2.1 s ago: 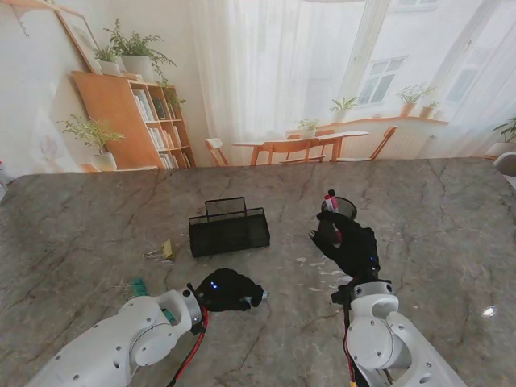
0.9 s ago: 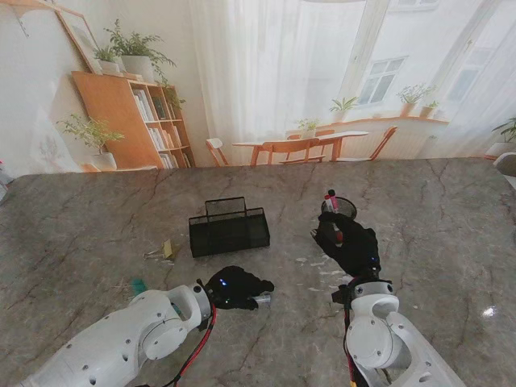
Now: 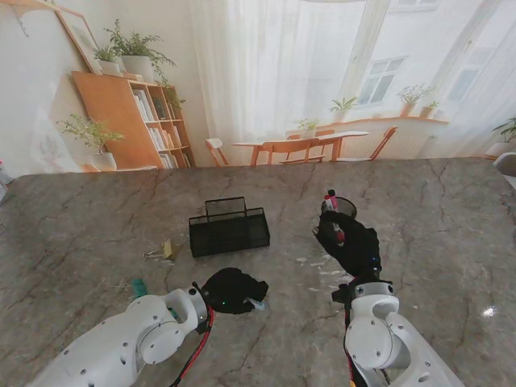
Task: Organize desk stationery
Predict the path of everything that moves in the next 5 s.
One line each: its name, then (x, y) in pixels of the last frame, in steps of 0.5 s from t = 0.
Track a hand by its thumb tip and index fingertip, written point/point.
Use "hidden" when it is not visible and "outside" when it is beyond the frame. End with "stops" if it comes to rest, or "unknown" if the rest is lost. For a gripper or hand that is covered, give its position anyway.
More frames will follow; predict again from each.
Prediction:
small white and blue eraser: (256, 303) (249, 303) (224, 272) (195, 252) (186, 235) (186, 223) (194, 218) (202, 224) stops
left robot hand: (252, 308)/(264, 296) (245, 307)/(256, 296) (220, 276)/(231, 264) (191, 256)/(202, 244) (182, 238)/(194, 227) (181, 226)/(192, 215) (190, 221)/(199, 211) (197, 224)/(202, 213) (194, 230)/(198, 212) (178, 264)/(183, 239) (163, 298)/(167, 266)
right robot hand: (314, 229)/(321, 216) (317, 228)/(322, 215) (318, 227)/(323, 215) (317, 228)/(323, 215) (314, 228)/(319, 216) (310, 229)/(314, 218) stops

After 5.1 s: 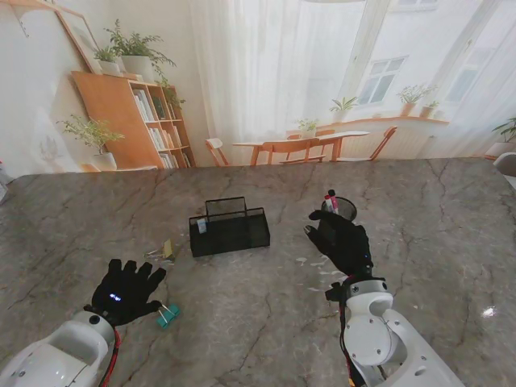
teal binder clip: hidden hidden hidden (136, 288) (137, 287) (140, 286) (140, 285) (142, 282) (164, 255) (198, 214) (208, 211)
left robot hand: (160, 305)/(164, 271) (155, 305)/(154, 270) (150, 302)/(144, 268) (146, 299)/(135, 265) (148, 291)/(140, 267) (150, 287)/(143, 267) (148, 291)/(142, 267) (150, 290)/(146, 264) (170, 263)/(169, 240) (201, 222)/(203, 202) (211, 220)/(214, 202)
right robot hand: (306, 228)/(310, 217) (301, 230)/(304, 219) (296, 232)/(299, 222) (290, 234)/(293, 224) (292, 233)/(295, 224) (294, 231)/(297, 223) (293, 231)/(297, 223) (294, 231)/(297, 223) stops

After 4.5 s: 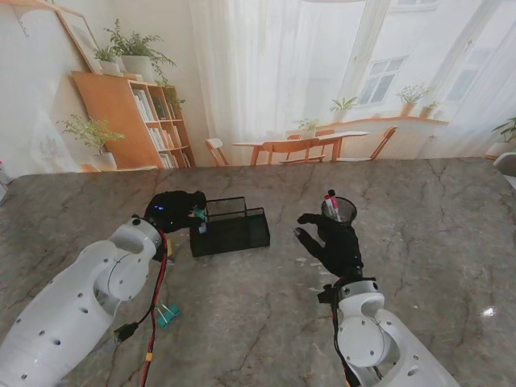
teal binder clip: (198, 214) (208, 211) (218, 208) (226, 205) (225, 205) (222, 205) (222, 206) (225, 207) (228, 208) (232, 209) (232, 217)
left robot hand: (201, 222)/(203, 202) (211, 220)/(214, 202) (222, 218)/(225, 202) (230, 216)/(234, 202) (229, 216)/(233, 202) (227, 217)/(231, 203) (228, 218)/(235, 200) (231, 220)/(244, 193) (229, 220)/(244, 194) (226, 212)/(241, 192) (226, 206)/(239, 185)

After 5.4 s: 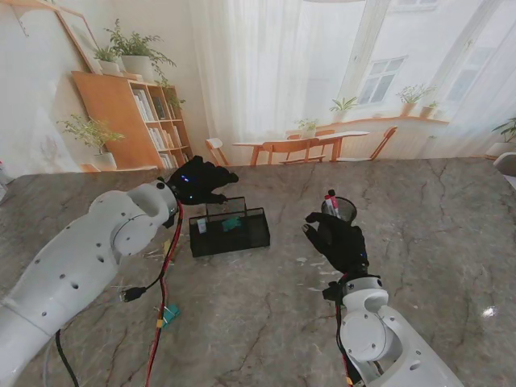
left robot hand: (227, 201)/(238, 179) (215, 255)/(217, 213) (188, 288)/(184, 243) (171, 300)/(174, 262) (168, 315)/(179, 280) (165, 330)/(185, 298) (163, 334)/(186, 306) (161, 329)/(185, 309) (159, 327)/(182, 311) (161, 328)/(177, 314) (164, 329)/(175, 313)
right robot hand: (304, 226)/(306, 219) (300, 226)/(303, 220) (294, 229)/(297, 222) (290, 232)/(293, 224) (287, 234)/(290, 226) stops

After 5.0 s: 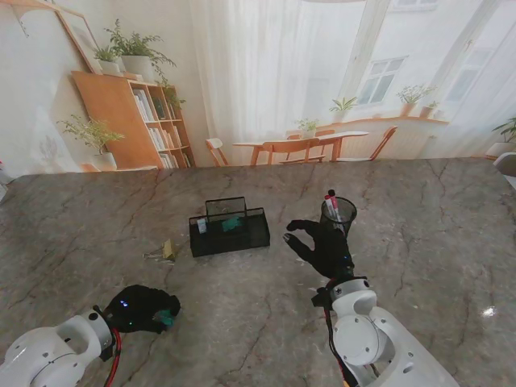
teal binder clip: (163, 317) (162, 310) (167, 279) (182, 248) (198, 215) (211, 197) (221, 202) (228, 207) stops
left robot hand: (164, 329)/(175, 313) (165, 321)/(171, 305) (170, 290)/(173, 275) (186, 259)/(189, 245) (202, 227)/(205, 213) (215, 209)/(218, 195) (221, 210)/(227, 197) (227, 208)/(238, 192) (225, 213)/(237, 184) (204, 223)/(213, 188) (156, 257)/(160, 220)
right robot hand: (285, 235)/(288, 228) (285, 235)/(289, 227) (285, 235)/(289, 227) (290, 233)/(293, 226) (295, 232)/(299, 224) (297, 231)/(301, 224) (296, 231)/(299, 224) (295, 231)/(298, 225) (294, 232)/(297, 225) (289, 233)/(293, 226) (283, 235)/(285, 227)

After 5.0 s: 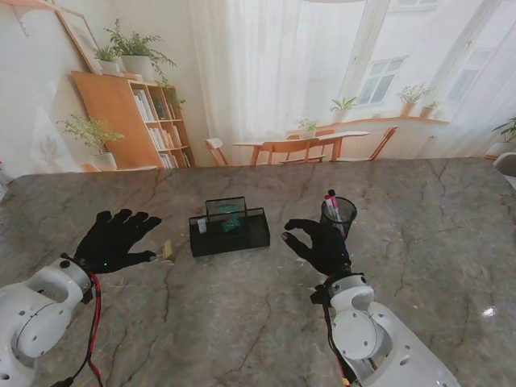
yellow binder clip: (164, 251) (164, 251) (164, 251) (164, 251) (164, 251) (161, 257) (156, 270) (156, 281) (162, 272) (183, 242) (204, 213)
left robot hand: (156, 257)/(160, 220) (143, 273)/(144, 235) (165, 266)/(161, 228) (176, 267)/(176, 235) (173, 262)/(175, 240) (167, 266)/(170, 247) (164, 279)/(166, 261) (162, 290)/(165, 272) (168, 282)/(172, 263) (188, 253)/(192, 236) (208, 224)/(213, 209)

